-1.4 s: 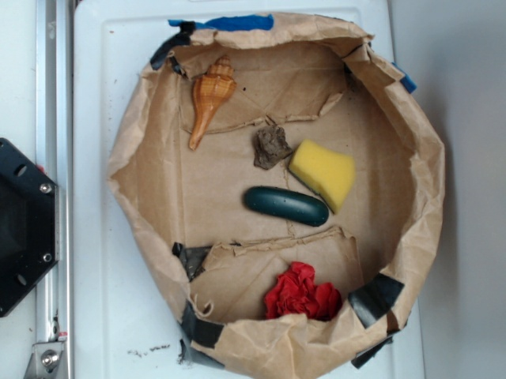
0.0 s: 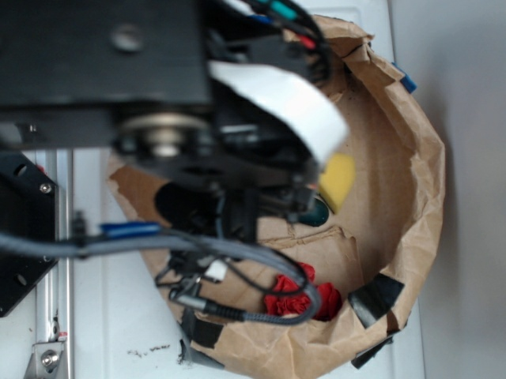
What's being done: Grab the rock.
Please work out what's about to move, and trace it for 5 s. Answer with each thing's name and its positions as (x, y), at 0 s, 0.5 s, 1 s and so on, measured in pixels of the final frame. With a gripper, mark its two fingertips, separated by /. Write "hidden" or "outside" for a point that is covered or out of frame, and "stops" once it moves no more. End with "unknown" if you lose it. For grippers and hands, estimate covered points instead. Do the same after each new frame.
yellow sponge: (323, 174) hidden hidden hidden hidden hidden hidden (332, 180) stops
robot's right gripper: (244, 125)/(221, 223) (274, 130)/(226, 223) (286, 133)/(238, 219) (317, 142)/(271, 213) (312, 136)/(269, 202) (299, 129)/(257, 193) (296, 125)/(255, 183) (292, 136)/(248, 189) (295, 122)/(253, 176) (289, 112)/(245, 164) (289, 101)/(250, 152)

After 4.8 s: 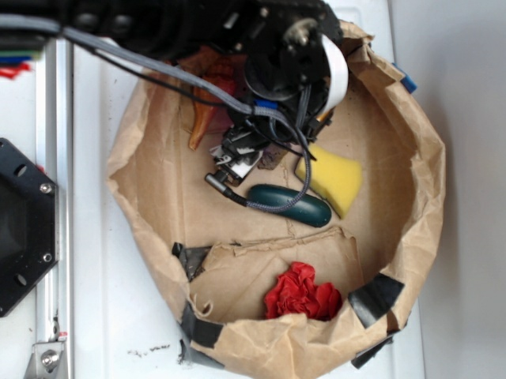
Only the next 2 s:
brown rock: (271, 147) (273, 146) (272, 146) (266, 145) (259, 139)
robot's right gripper: (287, 100)/(246, 152) (294, 99)/(258, 151) (289, 112)/(262, 150) (275, 117)/(249, 153) (258, 101)/(251, 157)

